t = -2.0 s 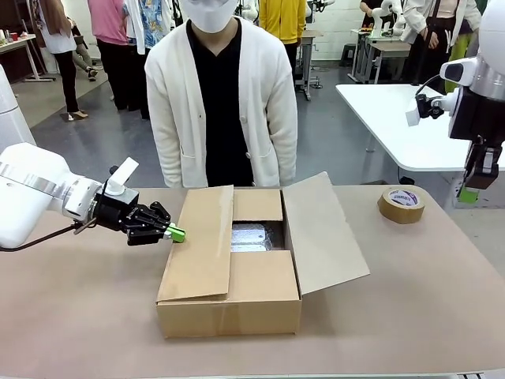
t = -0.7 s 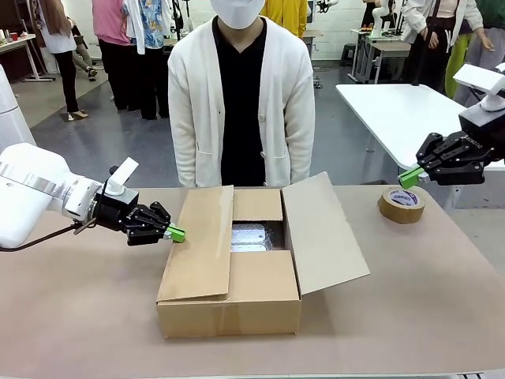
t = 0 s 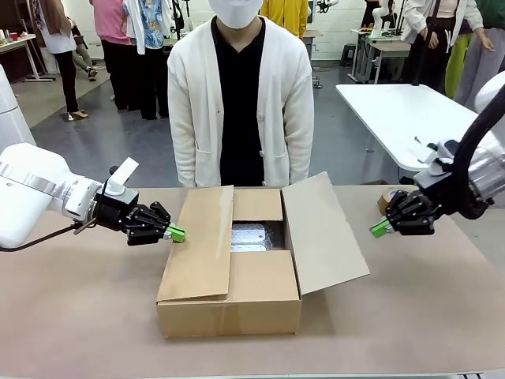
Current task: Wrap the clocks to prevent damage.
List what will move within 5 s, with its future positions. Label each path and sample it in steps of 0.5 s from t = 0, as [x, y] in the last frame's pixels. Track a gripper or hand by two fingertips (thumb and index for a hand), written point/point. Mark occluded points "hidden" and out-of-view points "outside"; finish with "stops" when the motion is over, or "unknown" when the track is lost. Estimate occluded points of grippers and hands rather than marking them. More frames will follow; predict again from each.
brown cardboard box: [246, 257] [246, 257] [245, 257] [240, 256] [233, 258] [230, 260] stops
robot's right gripper: [373, 234]/[374, 234] [345, 251]/[345, 251] [321, 242]/[321, 242] [311, 231]/[311, 232] [292, 231]/[292, 232] [285, 242]/[285, 242] [284, 242]/[284, 242] [276, 237]/[276, 237] stops

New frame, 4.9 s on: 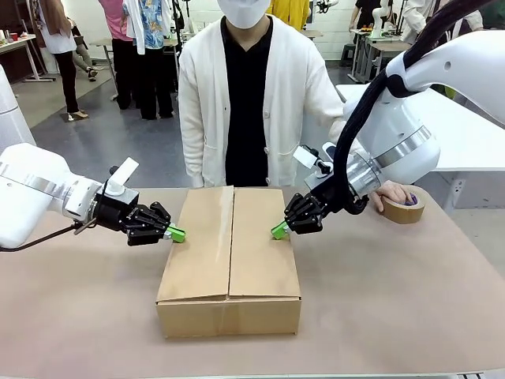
roll of brown packing tape: [402, 205] hidden [264, 150] [237, 144] [226, 152] [238, 182] [234, 213] stops
hand on the left: outside [244, 178]/[240, 186] [253, 148]/[257, 163] [226, 126]/[230, 141] [225, 128]/[223, 153] [225, 162]/[232, 183] [220, 213]/[219, 238] [222, 261]/[220, 280] [226, 285]/[224, 304] [227, 288]/[227, 311] [233, 290]/[234, 309]
hand on the right: [381, 210]/[403, 202] outside [267, 131]/[254, 140] [251, 126]/[243, 135] [234, 131]/[227, 142] [230, 153]/[239, 163] [230, 186]/[245, 202] [230, 194]/[222, 199] [233, 203]/[212, 202] stops

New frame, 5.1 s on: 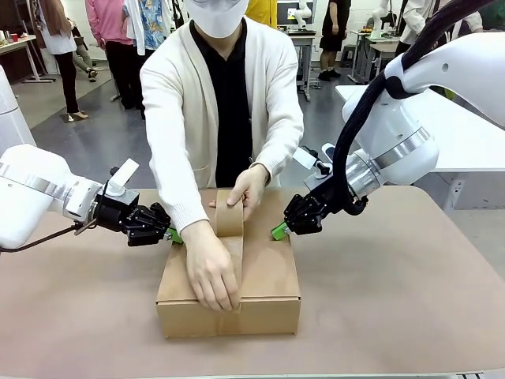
roll of brown packing tape: [230, 214] [229, 209] [229, 190] [228, 180] [227, 170] [230, 174] [231, 182] [232, 190] [234, 191] [235, 188] hidden
hand on the left: [235, 291]/[236, 308] [246, 283]/[236, 312] [246, 283]/[236, 312] [248, 281]/[236, 311] [249, 280]/[236, 310] [250, 277]/[236, 310] [250, 279]/[236, 310] [250, 282]/[236, 310] [247, 240]/[240, 262] [239, 190]/[243, 201] [230, 190]/[233, 198]
hand on the right: [230, 204]/[210, 205] [226, 184]/[235, 204] [225, 168]/[234, 179] [225, 158]/[225, 167] [225, 148]/[215, 156] [230, 156]/[217, 159] [231, 167]/[219, 168] [231, 177]/[220, 178] [232, 178]/[229, 183] [233, 175]/[241, 186] outside

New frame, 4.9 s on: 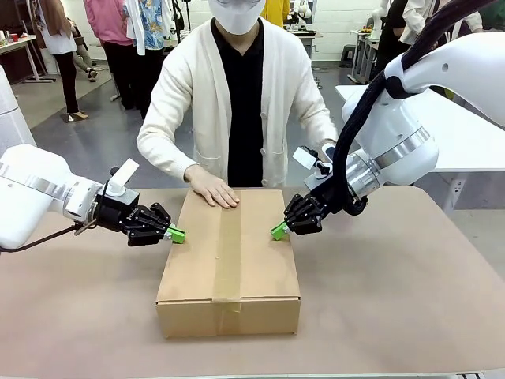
brown cardboard box: [230, 263] [230, 263] [230, 263] [230, 263] [230, 263] [230, 263] [230, 263] [232, 244] [239, 200] [292, 163] [349, 130]
hand on the left: [234, 193]/[238, 201] [215, 181]/[213, 187] outside outside outside [181, 168]/[176, 180] [182, 189]/[176, 207] [189, 183]/[180, 205] [199, 154]/[190, 172] [238, 131]/[240, 149] [294, 114]/[310, 130]
hand on the right: outside [392, 199]/[409, 192] outside outside outside [284, 174]/[289, 186] [286, 191]/[290, 213] [281, 185]/[289, 209] [275, 156]/[287, 174] [303, 129]/[315, 141] [329, 103]/[339, 109]
robot's left gripper: [185, 239]/[185, 239] [185, 239]/[185, 239] [185, 239]/[185, 239] [185, 239]/[185, 239] [175, 217]/[175, 216] [120, 164]/[120, 164] [76, 154]/[76, 154] [82, 154]/[82, 154] [82, 154]/[82, 154] [67, 159]/[83, 140] [70, 163]/[85, 144]
robot's right gripper: [273, 236]/[273, 236] [273, 236]/[273, 236] [273, 236]/[273, 236] [273, 236]/[273, 236] [286, 221]/[286, 222] [338, 183]/[338, 183] [384, 157]/[384, 158] [378, 160]/[378, 160] [379, 161]/[379, 161] [385, 144]/[387, 164] [387, 154]/[390, 175]

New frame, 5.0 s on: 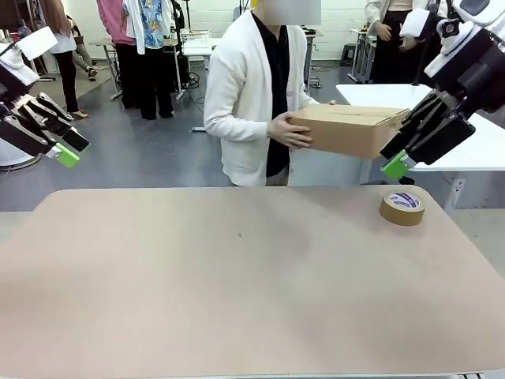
brown cardboard box: [349, 130] [373, 113] [395, 115] [417, 117] [436, 118] [439, 120] stops
hand on the left: [294, 114]/[310, 130] [339, 109]/[360, 119] [378, 111]/[398, 122] [410, 113]/[422, 122] [424, 112]/[436, 123] [423, 120]/[436, 128] stops
hand on the right: [329, 103]/[339, 109] [327, 96]/[342, 94] outside [376, 95]/[388, 94] [388, 97]/[402, 96] [385, 109]/[397, 103] stops
robot's left gripper: [70, 163]/[85, 144] [67, 164]/[84, 141] [68, 166]/[85, 143] [53, 130]/[64, 114] [4, 114]/[27, 103] outside/[12, 111] outside/[15, 142] outside/[17, 141] outside/[15, 139] stops
robot's right gripper: [387, 154]/[390, 175] [388, 164]/[392, 187] [391, 162]/[394, 185] [391, 162]/[394, 184] [418, 111]/[430, 132] [476, 104]/[490, 127] [475, 114]/[485, 138] stops

